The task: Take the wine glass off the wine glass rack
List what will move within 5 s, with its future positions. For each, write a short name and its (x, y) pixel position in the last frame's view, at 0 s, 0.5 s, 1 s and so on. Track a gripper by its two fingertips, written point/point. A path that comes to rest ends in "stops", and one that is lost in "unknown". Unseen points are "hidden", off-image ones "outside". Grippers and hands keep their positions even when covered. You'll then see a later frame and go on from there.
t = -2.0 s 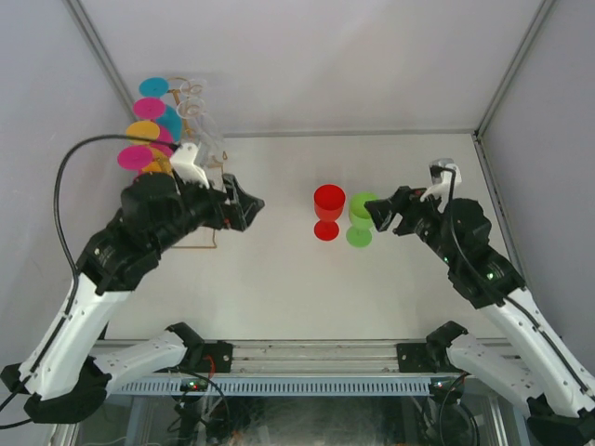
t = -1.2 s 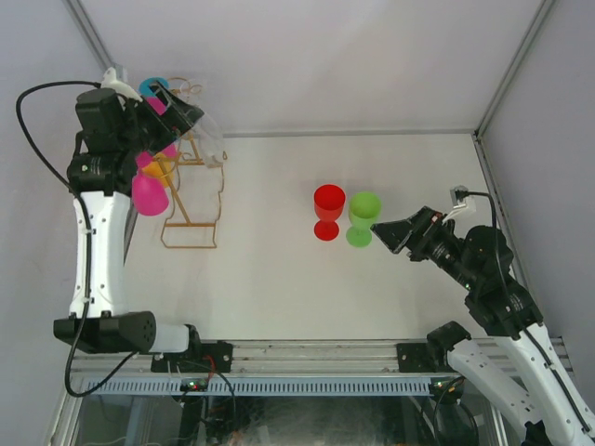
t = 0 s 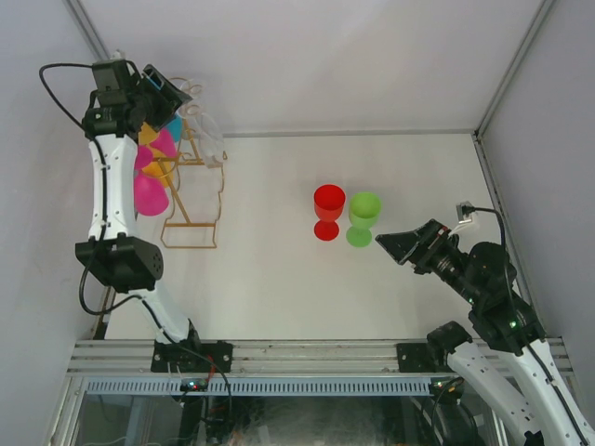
clear wine glass: (205, 137) (205, 137) (204, 137) (202, 137) (195, 137) (196, 136) (198, 136) (200, 136) (205, 136) (219, 138) (253, 154)
robot's left gripper: (175, 114)/(189, 98) (178, 116)/(189, 102) (183, 114)/(191, 103) (183, 111)/(188, 105) (185, 105)/(186, 104) (190, 102)/(190, 102) (190, 102)/(190, 102) (189, 101)/(189, 101) (193, 108)/(193, 108) (212, 105)/(212, 105) (253, 133)/(253, 133)

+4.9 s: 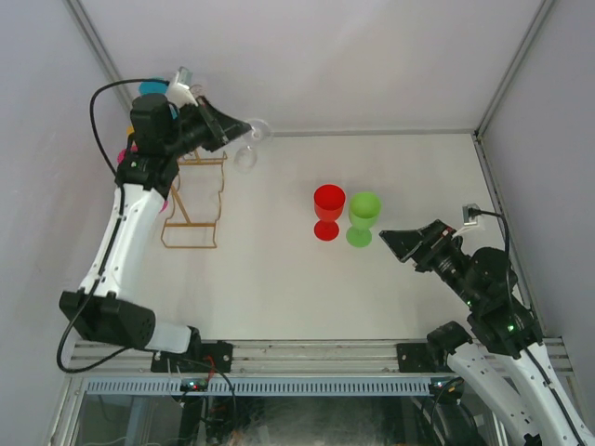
clear wine glass: (250, 147) (271, 209) (290, 255) (295, 254) (294, 255) (293, 256) (292, 257) (293, 257) (294, 256) (293, 255) (285, 251)
robot's left gripper: (249, 125)/(249, 125) (263, 197)/(263, 197) (281, 245)/(281, 245) (286, 245)/(286, 245) (287, 245)/(287, 245) (286, 247)/(286, 247) (285, 251)/(287, 254) (286, 268)/(288, 270) (296, 274)/(296, 274) (295, 275)/(295, 275) (282, 293)/(282, 293)
robot's right gripper: (382, 232)/(396, 237) (367, 235)/(376, 234) (338, 245)/(345, 243) (324, 249)/(328, 247) (308, 253)/(312, 252) (299, 253)/(300, 253) (299, 251)/(299, 251) (298, 256)/(298, 256) (298, 261)/(298, 261) (302, 265)/(307, 254) (360, 209)/(377, 205)

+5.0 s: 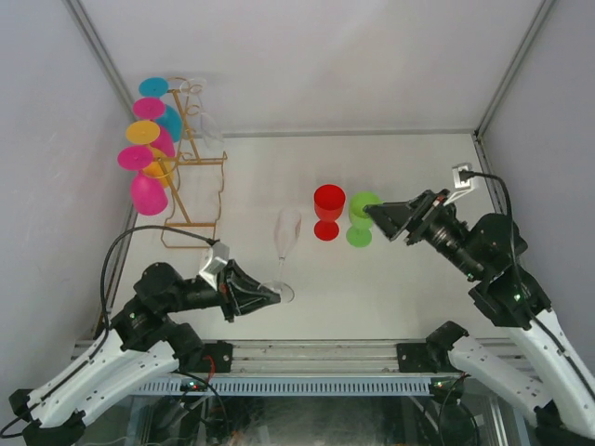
clear wine glass: (284, 251) (298, 267) (307, 280) (306, 285) (306, 288) (307, 288) (307, 288) (308, 288) (308, 287) (326, 267) (359, 256)
robot's left gripper: (281, 296)/(281, 296) (275, 328)/(275, 329) (277, 334)/(277, 334) (271, 340)/(271, 340) (269, 341)/(269, 342) (270, 340)/(270, 340) (270, 340)/(270, 340) (270, 337)/(269, 340) (272, 311)/(268, 337) (264, 286)/(265, 329) (256, 243)/(277, 270)
robot's right gripper: (366, 205)/(382, 203) (350, 221)/(357, 223) (334, 232)/(336, 234) (324, 257)/(324, 257) (319, 266)/(319, 266) (318, 268)/(317, 268) (318, 269)/(318, 269) (319, 270)/(319, 270) (321, 271)/(321, 271) (337, 254)/(337, 254) (385, 250)/(386, 249)

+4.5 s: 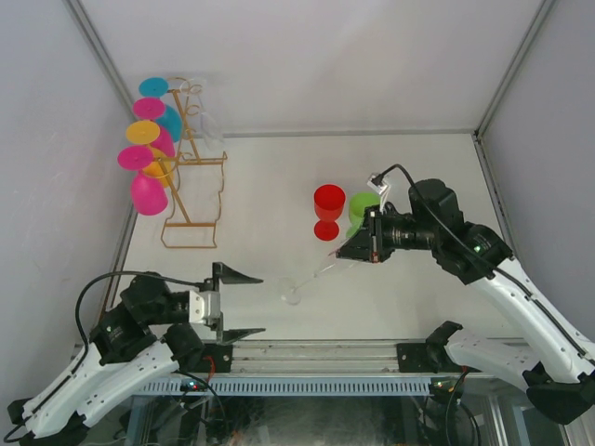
clear wine glass: (327, 266) (362, 255) (396, 245) (392, 230) (390, 223) stops
robot's left gripper: (263, 283)/(266, 326) (256, 242)/(278, 268) (245, 240)/(270, 254) (247, 246)/(271, 261) (246, 249)/(270, 264) (247, 250)/(271, 265) (249, 248)/(273, 264) (249, 248)/(273, 264) (250, 252)/(274, 267) (228, 225)/(258, 241) (183, 159)/(220, 160)
robot's right gripper: (338, 253)/(339, 253) (387, 249)/(388, 249) (400, 235)/(401, 235) (391, 216)/(392, 216) (386, 207)/(387, 207) (386, 206)/(388, 206) (386, 207)/(390, 207) (386, 208)/(391, 207) (385, 200)/(391, 199) (386, 189)/(400, 188) (379, 205)/(401, 204)

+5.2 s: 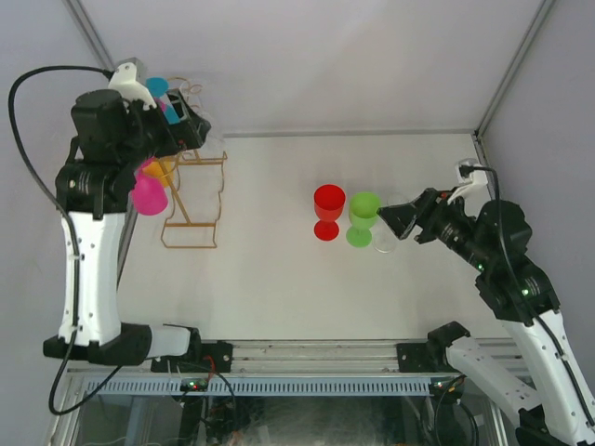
robot's left gripper: (171, 131)/(207, 124) (172, 114)/(198, 98) (175, 96)/(193, 75) (178, 96)/(191, 77) (181, 98)/(190, 82) (181, 98)/(188, 85) (185, 97)/(189, 90) (185, 88)/(186, 87) (187, 84)/(187, 84) (190, 83)/(190, 83) (187, 76)/(187, 76)
robot's right gripper: (381, 208)/(400, 206) (379, 215)/(394, 213) (379, 215)/(392, 214) (378, 219)/(390, 218) stops

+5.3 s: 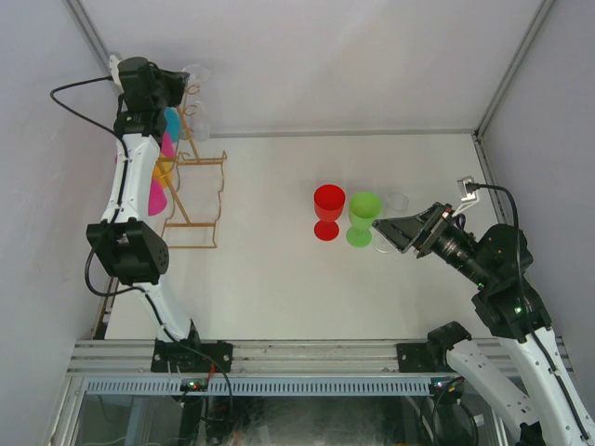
clear wine glass: (199, 106) (202, 106) (206, 104) (209, 104) (225, 111) (255, 145) (275, 209) (291, 251) (293, 254) stops
robot's left gripper: (187, 75)/(187, 75) (189, 75)/(189, 75) (193, 73)/(193, 73) (194, 73)/(194, 73) (209, 78)/(209, 78) (252, 133)/(252, 133) (265, 204)/(265, 204) (285, 244)/(285, 244) stops
robot's right gripper: (375, 220)/(386, 220) (375, 220)/(386, 220) (375, 220)/(386, 220) (376, 220)/(387, 220) (376, 220)/(387, 219) (378, 217)/(388, 215) (356, 225)/(363, 223) (322, 240)/(330, 240) (305, 248)/(309, 248) (301, 248)/(302, 248) (302, 250)/(302, 250)

